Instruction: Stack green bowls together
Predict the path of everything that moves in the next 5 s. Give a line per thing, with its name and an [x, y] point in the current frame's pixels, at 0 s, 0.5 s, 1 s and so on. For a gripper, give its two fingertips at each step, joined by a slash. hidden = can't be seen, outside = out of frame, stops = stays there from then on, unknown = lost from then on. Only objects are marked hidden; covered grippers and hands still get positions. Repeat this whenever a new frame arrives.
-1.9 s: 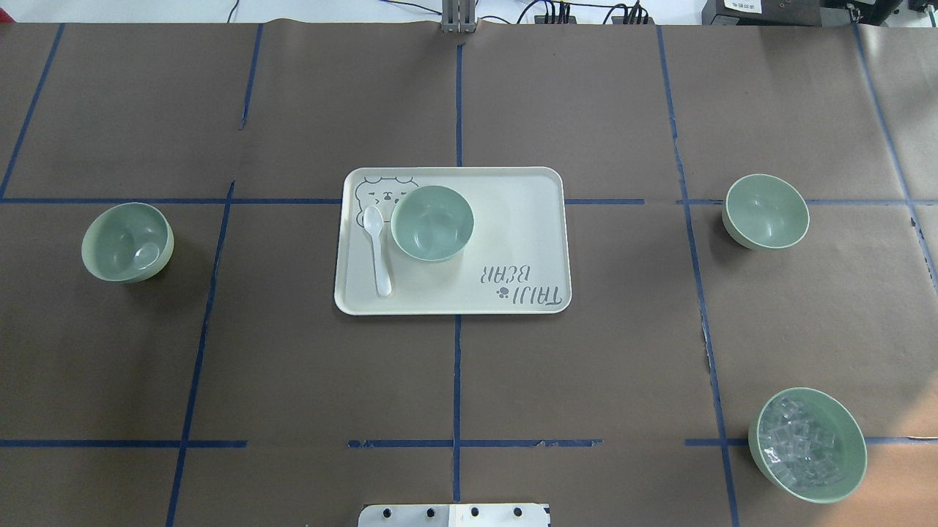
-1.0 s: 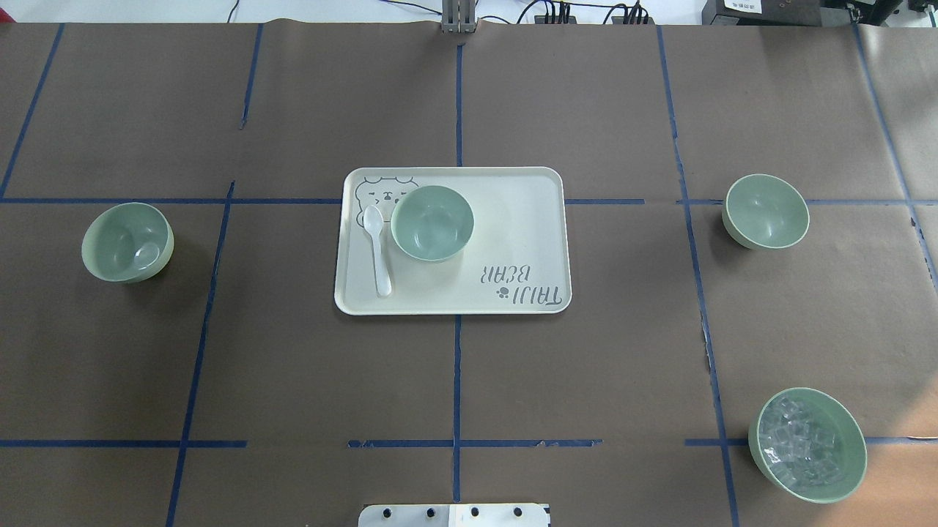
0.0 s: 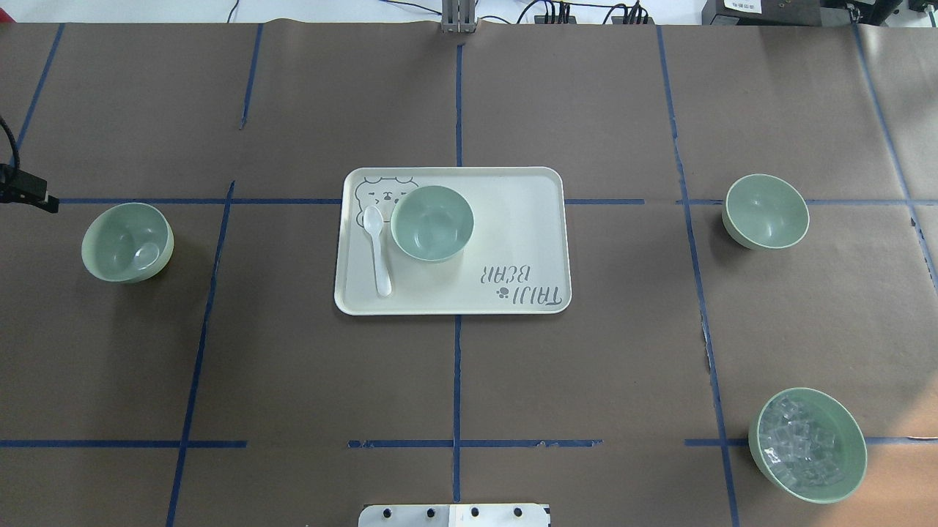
light green bowl: [127, 243] [127, 243] [127, 243] [130, 243] [136, 242] [142, 222] [167, 167] [212, 144] [275, 155] [342, 173] [415, 193]
light green bowl: [765, 212] [765, 212] [765, 212] [765, 212] [765, 212] [765, 212] [765, 212] [765, 212] [762, 210] [758, 207] [755, 184]
robot's left gripper: outside/[50, 207] [51, 238]/[103, 230] [67, 249]/[114, 243] [87, 248]/[106, 246] [99, 248]/[102, 248] [106, 224]/[109, 224] [132, 176]/[135, 175] [168, 161]/[170, 160] [234, 177]/[237, 175] [307, 196]/[309, 195] [375, 215]/[378, 213]
robot's right gripper: outside outside outside outside [924, 153]/outside [870, 155]/[922, 162] [817, 188]/[866, 196] [791, 209]/[837, 215] [791, 216]/[809, 218] [793, 213]/[795, 213] [789, 190]/[791, 190]

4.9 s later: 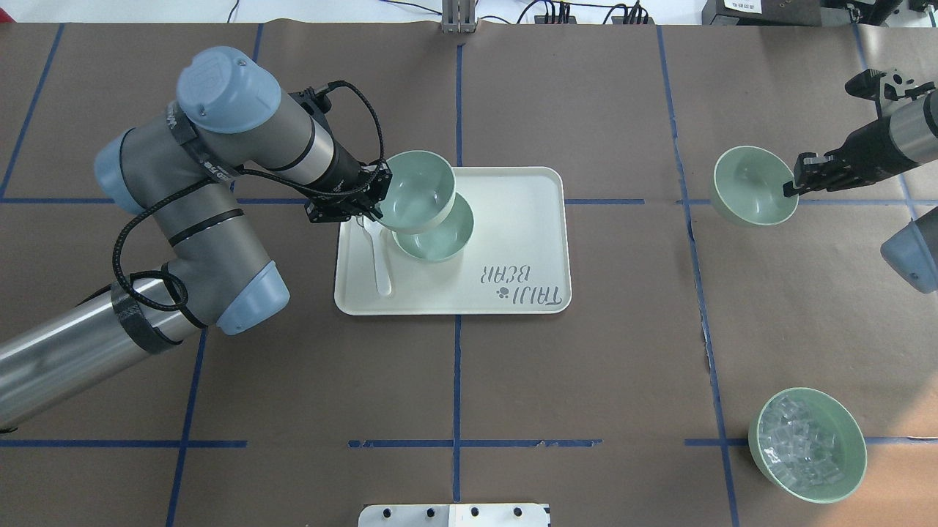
light green bowl: [413, 192] [428, 205] [432, 220] stops
light green bowl: [755, 186] [752, 167] [740, 157] [683, 124] [562, 146] [468, 182] [445, 191] [434, 200] [432, 214] stops
robot's left gripper: [373, 213]/[375, 212] [391, 226]/[393, 225] [391, 227]/[399, 223] [347, 205]/[393, 183] [255, 161]/[312, 144] [155, 126]/[216, 120] [100, 111]/[163, 110] [91, 114]/[154, 112] [91, 114]/[153, 113] [78, 121]/[141, 121] outside/[60, 130]
robot's right gripper: [790, 193]/[792, 193] [787, 175]/[789, 176] [779, 167]/[781, 167] [723, 138]/[725, 139] [603, 154]/[605, 155] [513, 186]/[516, 187] [487, 196]/[489, 196] [476, 204]/[478, 204] [459, 200]/[493, 204] [516, 156]/[570, 165] [670, 133]/[724, 132]

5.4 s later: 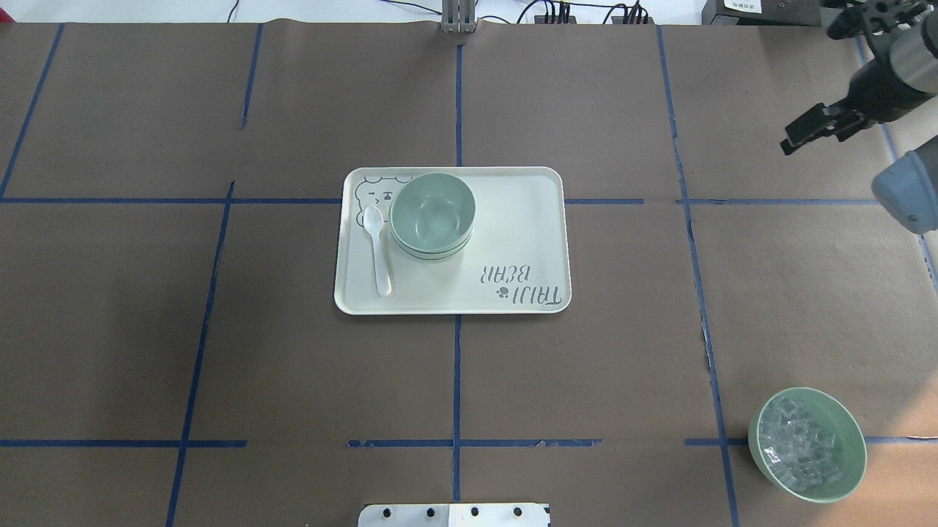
robot's right gripper: [785, 150]/[836, 138] [914, 183]/outside outside outside outside stops

